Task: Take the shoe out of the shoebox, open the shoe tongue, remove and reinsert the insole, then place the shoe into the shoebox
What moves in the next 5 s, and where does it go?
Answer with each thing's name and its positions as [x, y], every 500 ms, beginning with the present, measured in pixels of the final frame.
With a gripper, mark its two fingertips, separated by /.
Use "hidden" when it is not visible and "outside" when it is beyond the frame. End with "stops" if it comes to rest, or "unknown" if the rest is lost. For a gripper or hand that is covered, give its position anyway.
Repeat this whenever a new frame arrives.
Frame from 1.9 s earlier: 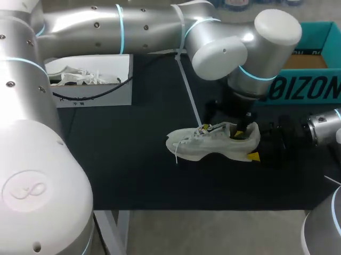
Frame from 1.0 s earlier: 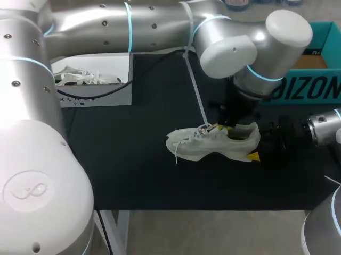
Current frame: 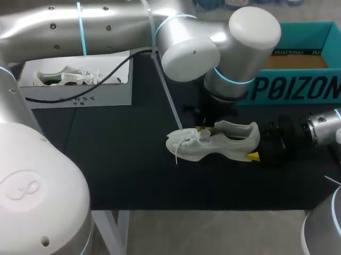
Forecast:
robot's left gripper: [200, 129]/[202, 129] [200, 133]/[214, 133] [208, 132]/[209, 132] [197, 135]/[198, 135] [192, 136]/[201, 134] [187, 126]/[214, 123] [201, 121]/[212, 121] [200, 128]/[200, 128] [195, 127]/[201, 126] [201, 114]/[227, 118] [211, 112]/[233, 126]

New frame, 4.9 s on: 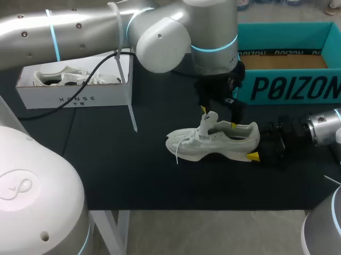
robot's left gripper: [210, 113]/[234, 125] [215, 111]/[230, 129] [223, 116]/[232, 131] [235, 129]/[235, 130] [233, 136]/[233, 136] [226, 144]/[226, 144] [226, 145]/[226, 147] [225, 143]/[226, 148] [225, 149]/[225, 151] [221, 149]/[221, 149] [222, 147]/[222, 148]

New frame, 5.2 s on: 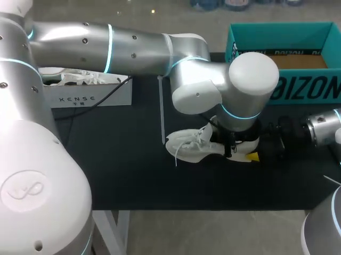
blue insole: hidden hidden hidden [212, 143] [212, 142] hidden hidden hidden hidden [226, 129] [247, 88]
robot's left gripper: [222, 146]/[222, 146] [219, 143]/[219, 144] [220, 140]/[220, 140] [221, 139]/[221, 139] [229, 137]/[229, 137] [231, 138]/[233, 150] [226, 134]/[228, 147] [229, 131]/[231, 142] [235, 135]/[235, 136] [256, 111]/[257, 112] [257, 73]/[258, 75]

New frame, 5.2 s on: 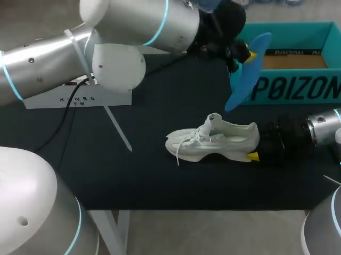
blue insole: [249, 72] [240, 61] [232, 49] [223, 34] [204, 24] [184, 13] [174, 4] [175, 0] stops
robot's left gripper: [252, 56]/[253, 57] [235, 32]/[236, 34] [234, 32]/[235, 33] [223, 12]/[223, 13] outside outside outside outside stops
robot's right gripper: [246, 157]/[243, 139] [246, 157]/[243, 139] [246, 157]/[243, 139] [246, 157]/[243, 139] [246, 157]/[243, 139] [246, 157]/[243, 139] [246, 157]/[243, 139] [246, 157]/[243, 139] [247, 157]/[243, 139] [254, 157]/[250, 138] [270, 147]/[268, 127]

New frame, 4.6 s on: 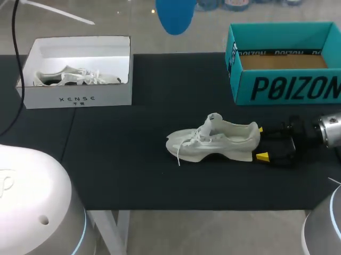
blue insole: [176, 0] [176, 0] [176, 0] [176, 0] [176, 0] [176, 0] [171, 0] stops
robot's right gripper: [256, 157]/[253, 137] [275, 145]/[272, 124] [283, 130]/[281, 108] [277, 126]/[274, 102] [286, 123]/[282, 99] [286, 121]/[282, 98] [286, 121]/[282, 98] [284, 120]/[279, 97] [262, 120]/[260, 97] [247, 130]/[245, 109] [240, 136]/[238, 115]

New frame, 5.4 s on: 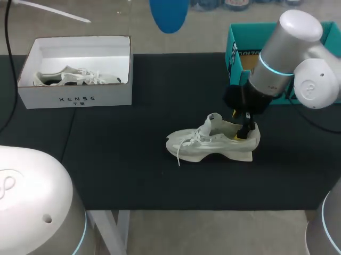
white sneaker: [214, 142] [214, 142] [222, 136] [230, 130] [236, 125] [238, 125] [240, 124] [242, 122] [241, 124] [241, 127] [244, 127]
robot's right gripper: [237, 139]/[236, 119] [233, 137]/[232, 127] [234, 131]/[234, 130] [247, 115]/[247, 114] [253, 109]/[253, 108] [254, 111]/[254, 110] [261, 120]/[261, 120] [263, 121]/[264, 121] [262, 125]/[263, 125] [256, 138]/[257, 138] [257, 142]/[258, 142]

